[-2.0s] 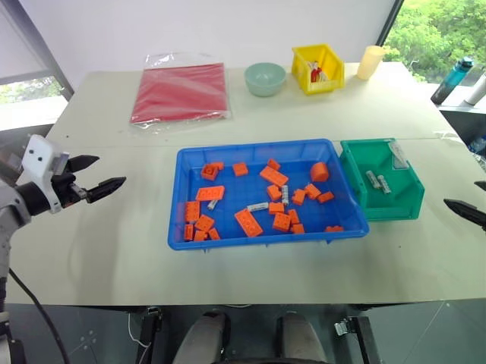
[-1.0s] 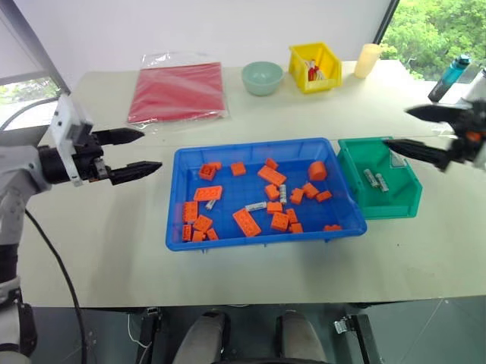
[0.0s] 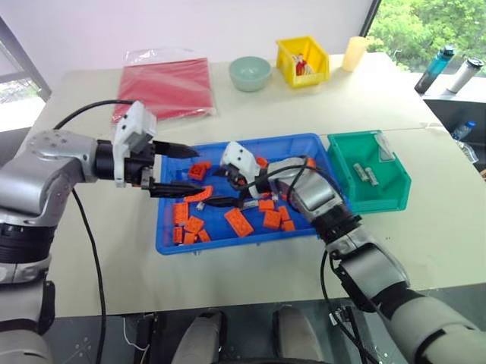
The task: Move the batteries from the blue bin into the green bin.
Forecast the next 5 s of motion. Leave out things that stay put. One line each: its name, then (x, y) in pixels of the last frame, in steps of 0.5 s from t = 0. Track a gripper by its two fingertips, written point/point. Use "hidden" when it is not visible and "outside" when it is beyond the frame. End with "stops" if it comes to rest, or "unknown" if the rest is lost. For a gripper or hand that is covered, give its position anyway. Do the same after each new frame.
grey battery: (202, 203) (201, 203) (199, 202) (200, 202) (199, 202) (195, 204) (207, 193) (262, 174) (324, 178) (363, 180) (362, 180)
left gripper: (200, 155)/(205, 190) (175, 174)/(180, 208) (163, 172)/(173, 205) (163, 180)/(173, 214) (163, 187)/(173, 222) (161, 184)/(173, 219) (163, 182)/(176, 217) (168, 177)/(181, 211) (171, 171)/(185, 204) (175, 167)/(189, 200) (179, 166)/(194, 200)
right gripper: (212, 174)/(202, 201) (207, 177)/(198, 200) (217, 172)/(214, 179) (200, 185)/(198, 194) (196, 193)/(198, 212) (194, 199)/(194, 212) (205, 189)/(205, 197) (255, 155)/(249, 166) (305, 133)/(291, 151) (289, 144)/(281, 168) (248, 191)/(248, 215)

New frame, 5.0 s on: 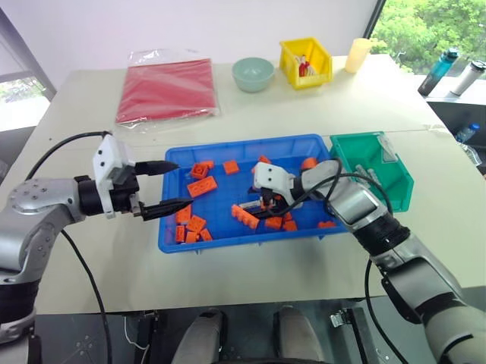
grey battery: (249, 205) (249, 205) (248, 206) (248, 204) (248, 202) (251, 201) (250, 201) (249, 201) (286, 173) (353, 145) (369, 176)
long orange brick: (245, 217) (244, 217) (236, 224) stops
small orange brick: (267, 205) (267, 205) (267, 203) (303, 187) (340, 170) (292, 194) (271, 199) (269, 199) (272, 201) stops
left gripper: (179, 166)/(194, 200) (178, 165)/(193, 199) (178, 163)/(192, 198) (178, 162)/(192, 196) (178, 160)/(191, 194) (178, 162)/(191, 196) (175, 161)/(189, 195) (181, 167)/(193, 203) (190, 176)/(199, 214) (197, 173)/(204, 210) (203, 171)/(209, 208)
right gripper: (248, 191)/(248, 215) (245, 184)/(241, 209) (248, 190)/(246, 212) (285, 170)/(282, 185) (323, 150)/(319, 157) (277, 173)/(272, 181) (253, 177)/(245, 200) (248, 190)/(245, 209) (287, 170)/(284, 177) (355, 136)/(346, 144) (358, 154)/(345, 167)

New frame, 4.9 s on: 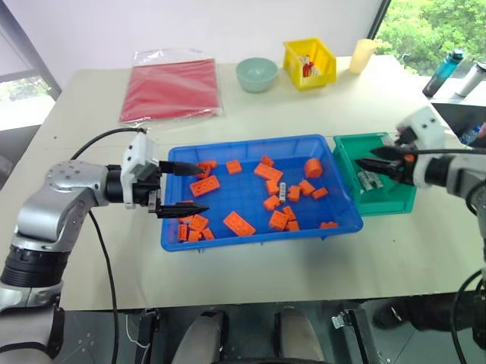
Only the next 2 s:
grey battery: (283, 192) (281, 191) (280, 190) (302, 178) (383, 145)
left gripper: (204, 171)/(210, 208) (199, 172)/(206, 210) (195, 172)/(203, 210) (192, 170)/(201, 207) (187, 171)/(195, 206)
right gripper: (370, 151)/(355, 161) (313, 167)/(307, 192) (283, 175)/(281, 202) (301, 168)/(295, 187) (387, 139)/(370, 151)

